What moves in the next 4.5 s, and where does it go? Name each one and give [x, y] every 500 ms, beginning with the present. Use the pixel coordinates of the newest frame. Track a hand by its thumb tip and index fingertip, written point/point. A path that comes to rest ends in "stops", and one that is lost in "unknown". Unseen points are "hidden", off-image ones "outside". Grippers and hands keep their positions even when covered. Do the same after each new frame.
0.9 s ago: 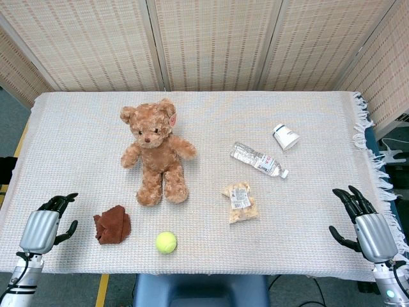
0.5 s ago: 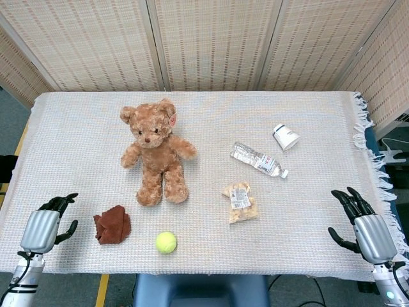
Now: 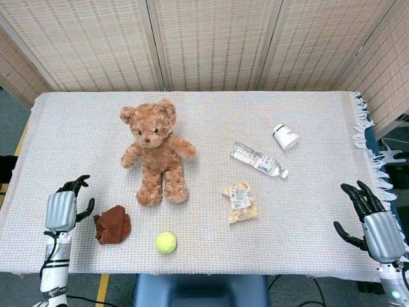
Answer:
left robot hand: [93, 199]/[90, 176] [111, 185]/[102, 156] [120, 178]/[112, 150] [134, 171]/[128, 148] [132, 167]/[127, 150] [128, 162]/[124, 148] [130, 167]/[126, 153] [130, 166]/[127, 153] [132, 168]/[128, 155] [122, 173]/[118, 142]
right robot hand: [335, 222]/[341, 185] [329, 227]/[332, 189] stops

